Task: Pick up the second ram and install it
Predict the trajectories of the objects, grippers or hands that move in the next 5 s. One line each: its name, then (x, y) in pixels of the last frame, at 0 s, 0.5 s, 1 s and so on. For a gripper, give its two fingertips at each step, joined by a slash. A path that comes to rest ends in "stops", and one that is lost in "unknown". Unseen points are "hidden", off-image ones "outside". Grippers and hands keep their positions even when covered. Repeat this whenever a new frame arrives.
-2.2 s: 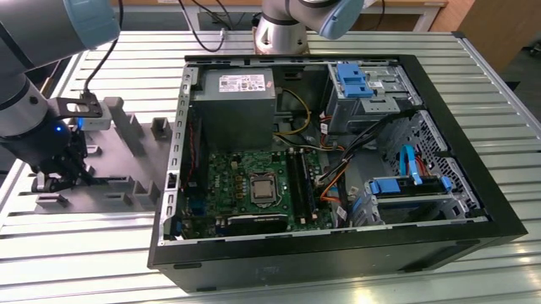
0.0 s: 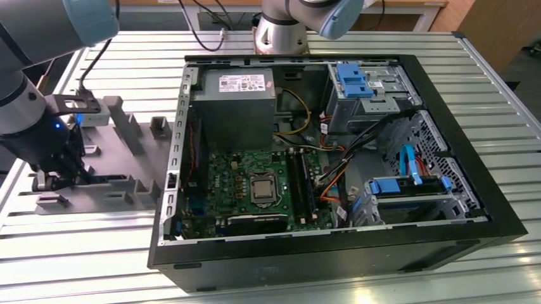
RAM stick: (88, 180) (87, 179) (85, 177) (84, 176) (83, 175) (83, 175) (82, 174) (81, 172) (79, 170) stops
gripper: (87, 186)/(87, 188) (85, 185)/(85, 187) (84, 183)/(83, 185) (83, 182)/(83, 184) (82, 181)/(81, 183) (82, 181)/(81, 183) (82, 181)/(81, 183) (81, 180)/(80, 182) (79, 178)/(78, 180) stops

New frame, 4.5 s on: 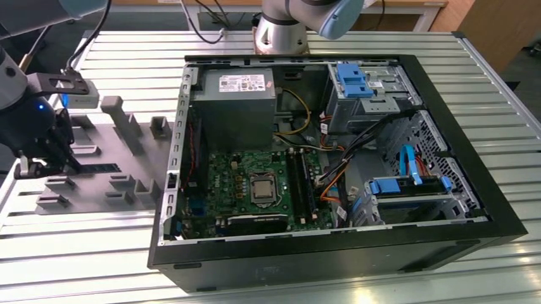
RAM stick: (78, 169) (77, 168) (77, 168) (76, 167) (75, 166) (74, 165) (73, 163) (72, 162) (70, 160) (68, 158) (67, 155)
gripper: (77, 177)/(77, 179) (76, 175)/(75, 178) (76, 175)/(75, 177) (75, 175)/(75, 177) (75, 175)/(74, 177) (74, 173)/(73, 176) (72, 172)/(71, 174) (72, 171)/(71, 173) (71, 171)/(71, 173) (71, 171)/(70, 173) (65, 165)/(64, 167)

